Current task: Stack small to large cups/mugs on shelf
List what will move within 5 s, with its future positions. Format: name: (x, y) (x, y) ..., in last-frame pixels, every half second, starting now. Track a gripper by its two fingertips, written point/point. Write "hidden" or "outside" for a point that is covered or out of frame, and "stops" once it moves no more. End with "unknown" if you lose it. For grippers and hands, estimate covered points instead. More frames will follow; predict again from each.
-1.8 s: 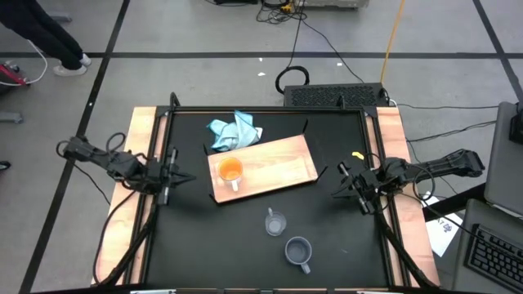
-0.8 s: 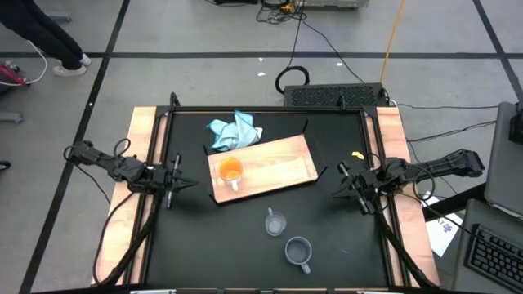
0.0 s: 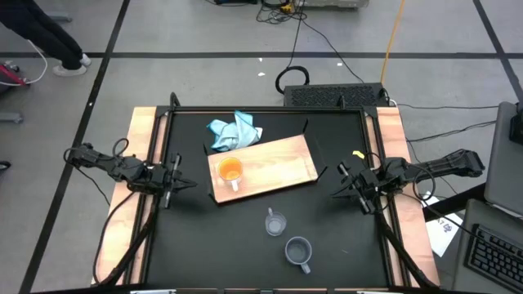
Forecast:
right gripper: (331, 194)/(333, 198) (331, 194)/(333, 198) (331, 194)/(333, 198) (331, 194)/(333, 198) (331, 194)/(333, 198) (333, 193)/(334, 195) (326, 194)/(327, 196) (306, 197)/(307, 198) (299, 215)/(301, 216) (294, 226)/(297, 229) (294, 237)/(300, 243)

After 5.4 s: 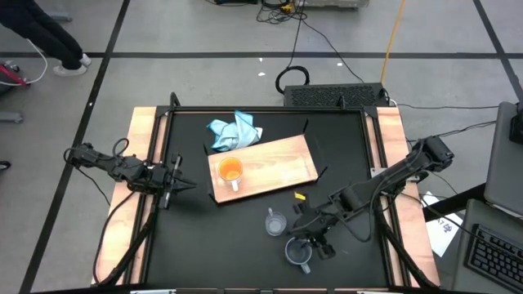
gray mug: (298, 252) (298, 252) (298, 252) (298, 251) (299, 249) (300, 246) (303, 238) (307, 225) (304, 215) (297, 202) (287, 187)
right gripper: (292, 240)/(300, 248) (291, 240)/(298, 248) (291, 240)/(295, 246) (292, 240)/(294, 243) (292, 237)/(295, 240) (293, 233)/(296, 236) (298, 224)/(300, 228) (304, 210)/(307, 213) (301, 200)/(303, 203) (293, 187)/(295, 191) (282, 173)/(284, 176)

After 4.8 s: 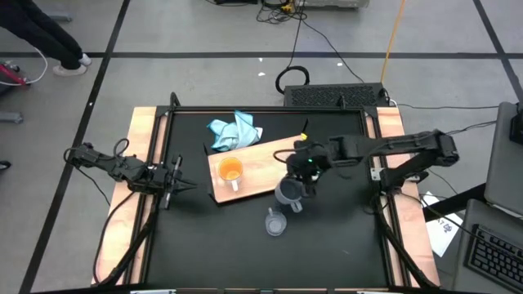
gray mug: (289, 192) (284, 179) (281, 176) (279, 172) (277, 169) stops
right gripper: (284, 178)/(286, 181) (279, 166)/(281, 169) (278, 163)/(279, 167) (276, 160)/(277, 164) (274, 158)/(275, 162) (274, 158)/(275, 162) (273, 157)/(274, 163) (272, 155)/(273, 164) (274, 152)/(277, 162) (284, 159)/(288, 166) (300, 189)/(302, 192)

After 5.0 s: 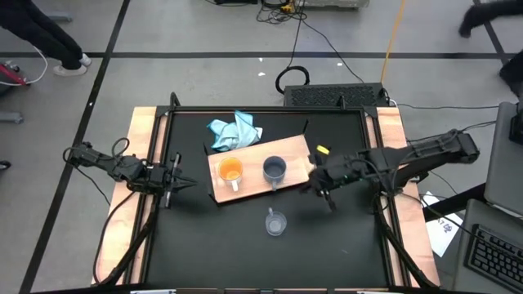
left gripper: (197, 182)/(197, 184) (197, 182)/(197, 184) (197, 182)/(197, 184) (197, 182)/(197, 184) (200, 191)/(200, 193) (220, 208)/(220, 211) (244, 226)/(244, 230) (266, 221)/(263, 232) (272, 220)/(267, 233) stops
right gripper: (300, 189)/(302, 192) (309, 210)/(310, 212) (313, 219)/(314, 221) (314, 220)/(315, 222) (314, 220)/(315, 222) (318, 223)/(319, 224) (324, 226)/(325, 227) stops

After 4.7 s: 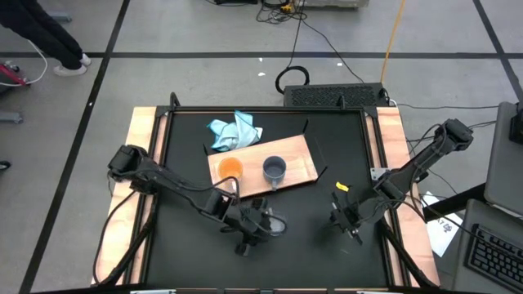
left gripper: (274, 223)/(268, 235) (274, 224)/(269, 235) (274, 224)/(270, 233) (274, 225)/(270, 232) (273, 226)/(271, 231) (275, 225)/(273, 229) (277, 224)/(276, 228) (279, 222)/(278, 226) (284, 222)/(283, 226) (289, 221)/(288, 225) (293, 220)/(291, 225)

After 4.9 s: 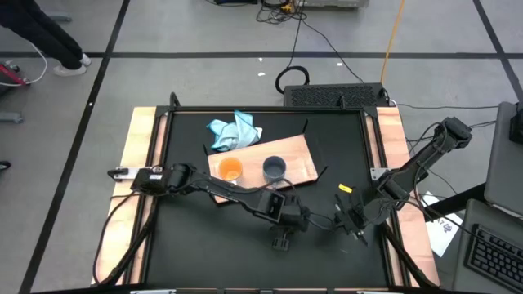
left gripper: (293, 220)/(292, 225) (292, 219)/(289, 226) (290, 217)/(287, 228) (263, 202)/(261, 216) (230, 182)/(230, 186) (213, 177)/(213, 179) (205, 178)/(205, 180) stops
right gripper: (332, 227)/(333, 229) (332, 227)/(333, 229) (332, 227)/(333, 229) (332, 227)/(333, 229) (331, 227)/(332, 229) (324, 222)/(325, 224) (303, 216)/(304, 217) (297, 207)/(300, 212) (291, 205)/(296, 216) stops

